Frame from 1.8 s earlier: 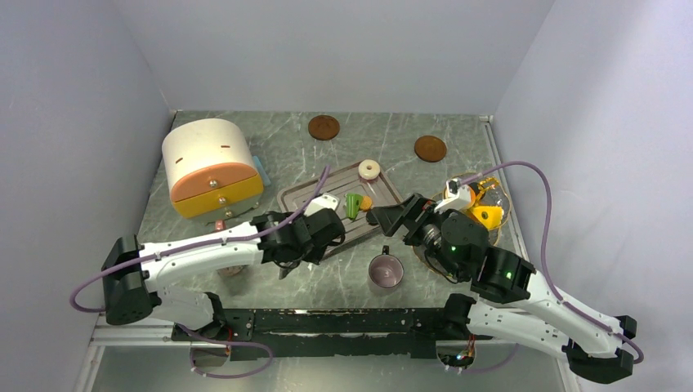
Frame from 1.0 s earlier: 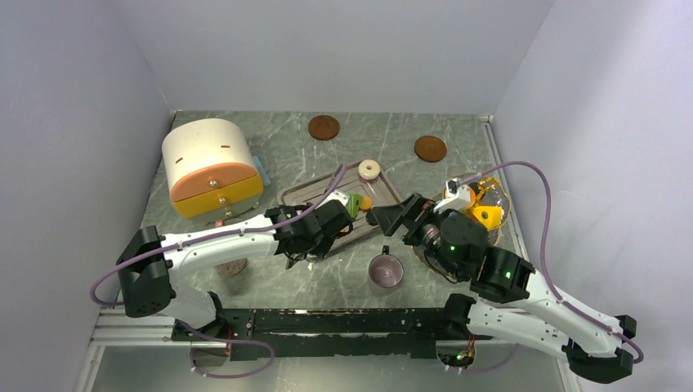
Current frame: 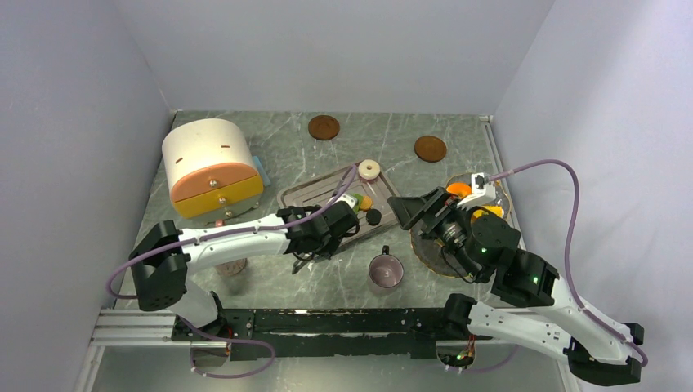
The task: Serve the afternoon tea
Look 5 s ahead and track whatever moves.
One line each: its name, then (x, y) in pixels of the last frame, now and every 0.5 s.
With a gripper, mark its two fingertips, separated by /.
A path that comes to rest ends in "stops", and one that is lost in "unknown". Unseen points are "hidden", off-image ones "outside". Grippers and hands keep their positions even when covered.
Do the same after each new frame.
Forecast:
metal tongs: (322, 244) (321, 246) (320, 248) (319, 251) (316, 255) (314, 261) (316, 255) (321, 246) (328, 242) (339, 234) (371, 239)
round orange biscuit: hidden hidden hidden hidden hidden hidden hidden hidden (343, 234) (356, 221) (398, 223)
robot's left gripper: (314, 238)/(329, 247) (311, 240)/(327, 249) (312, 242)/(327, 250) (312, 244)/(326, 252) (310, 248)/(325, 257) (310, 253)/(322, 260) (311, 250)/(323, 257) (313, 242)/(324, 248) (318, 233)/(329, 239) (333, 227)/(344, 233) (369, 233)/(378, 240)

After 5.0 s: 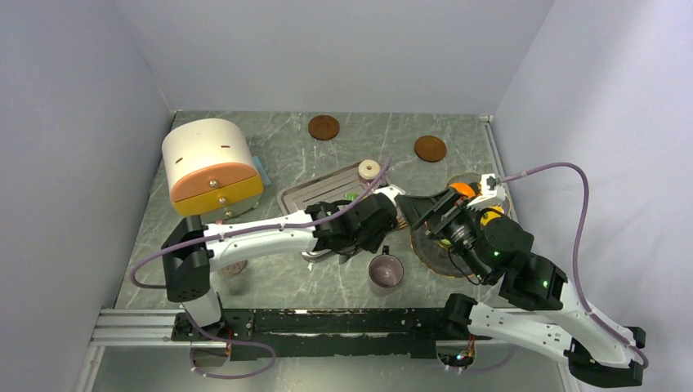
metal tongs: (374, 239) (392, 250) (403, 259) (408, 265) (409, 265) (397, 259) (369, 251) (328, 249) (288, 259) (278, 279) (280, 288)
round orange biscuit: (402, 223) (423, 235) hidden (439, 259) stops
robot's left gripper: (372, 234)/(381, 241) (389, 245)/(398, 251) (402, 249)/(409, 256) (407, 255)/(418, 265) (407, 255)/(419, 265) (400, 252)/(411, 261) (372, 245)/(385, 254) (314, 244)/(329, 251) (270, 254)/(285, 257) (264, 271)/(281, 275) (266, 277)/(287, 280)

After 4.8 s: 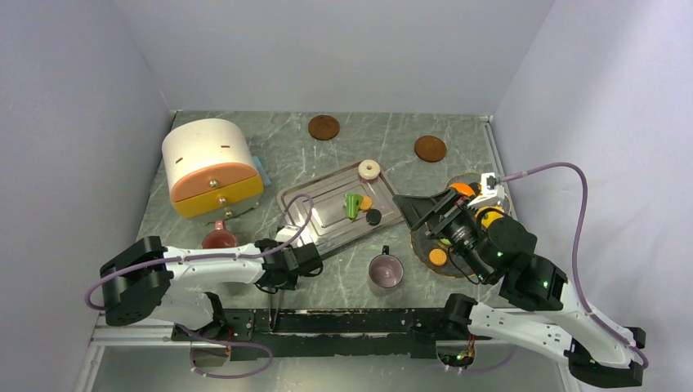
metal tongs: (279, 288) (281, 286) (283, 285) (281, 285) (279, 279) (286, 264) (297, 249) (301, 244) (302, 246) (302, 241) (310, 238)
robot's left gripper: (266, 277)/(285, 280) (268, 276)/(292, 278) (269, 277)/(294, 277) (273, 276)/(292, 276) (273, 271)/(289, 272) (279, 258)/(295, 261) (289, 244)/(304, 250) (300, 244)/(312, 252) (302, 244)/(315, 253) (302, 240)/(315, 248) (305, 234)/(319, 242)
robot's right gripper: (396, 195)/(416, 200) (396, 195)/(416, 200) (396, 195)/(417, 200) (396, 197)/(416, 202) (395, 197)/(416, 202) (392, 197)/(413, 202) (376, 204)/(384, 204) (333, 213)/(333, 213) (326, 222)/(326, 222) (330, 225)/(330, 225) (341, 214)/(352, 211)

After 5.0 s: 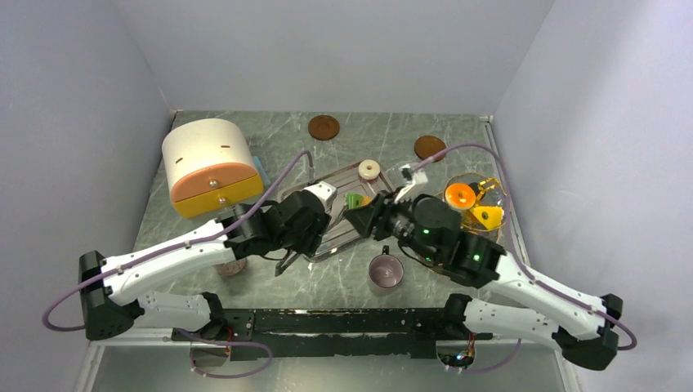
metal tongs: (311, 238) (323, 228) (330, 224) (333, 225) (333, 226) (331, 225) (327, 225) (326, 223) (340, 220) (364, 217) (378, 221)
green striped cake slice: (353, 205) (353, 205) (354, 204) (354, 204) (354, 203) (353, 201) (352, 200) (352, 199) (369, 197) (400, 195) hidden
robot's left gripper: (306, 234)/(319, 242) (315, 227)/(327, 234) (325, 228)/(337, 234) (325, 229)/(338, 236) (327, 231)/(337, 237) (327, 230)/(334, 234) (324, 228)/(330, 231) (321, 228)/(325, 230) (331, 216)/(335, 218) (359, 215)/(363, 217) (390, 231)/(394, 233)
robot's right gripper: (345, 212)/(356, 209) (384, 199)/(406, 197) (389, 200)/(412, 198) (389, 200)/(412, 198) (389, 200)/(412, 198) (388, 200)/(411, 199) (387, 200)/(411, 199) (387, 200)/(410, 199) (388, 200)/(411, 199) (394, 195)/(417, 194) (396, 194)/(418, 192)

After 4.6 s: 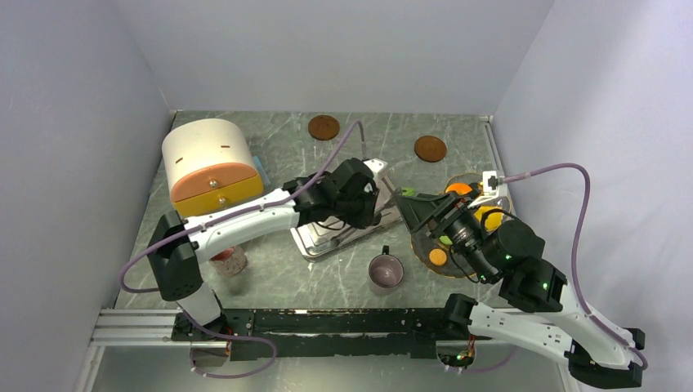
metal tongs: (370, 217) (381, 223) (391, 229) (401, 236) (402, 237) (402, 237) (402, 238) (372, 235) (341, 231) (341, 228) (345, 226)
robot's left gripper: (370, 221)/(374, 223) (394, 234)/(398, 236) (401, 244)/(405, 247) (405, 247)/(409, 249) (410, 254)/(414, 257) (407, 254)/(413, 258) (398, 247)/(409, 254) (381, 233)/(393, 240) (327, 232)/(342, 239) (326, 227)/(342, 236) (334, 224)/(350, 234)

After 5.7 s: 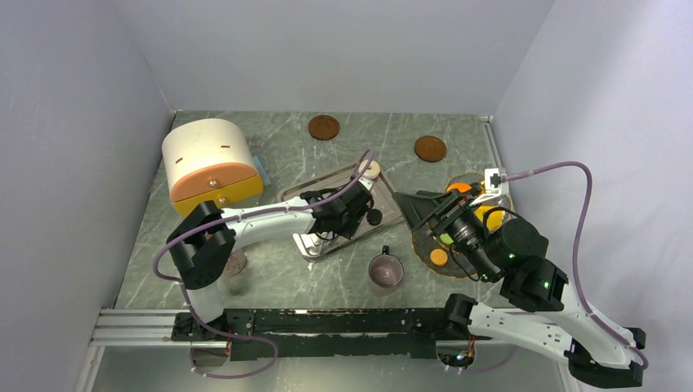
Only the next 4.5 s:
metal tongs: (346, 224) (346, 224) (346, 223) (345, 221) (349, 220) (374, 232) (397, 248) (402, 251) (403, 252) (398, 249)
round orange biscuit: hidden hidden hidden hidden hidden (398, 211) (427, 233) (430, 237) stops
robot's left gripper: (334, 220)/(350, 229) (340, 222)/(354, 231) (342, 221)/(353, 228) (342, 219)/(352, 224) (349, 213)/(358, 218) (377, 228)/(386, 234) (395, 248)/(403, 255) (399, 248)/(410, 257) (398, 246)/(412, 257) (392, 241)/(404, 251)

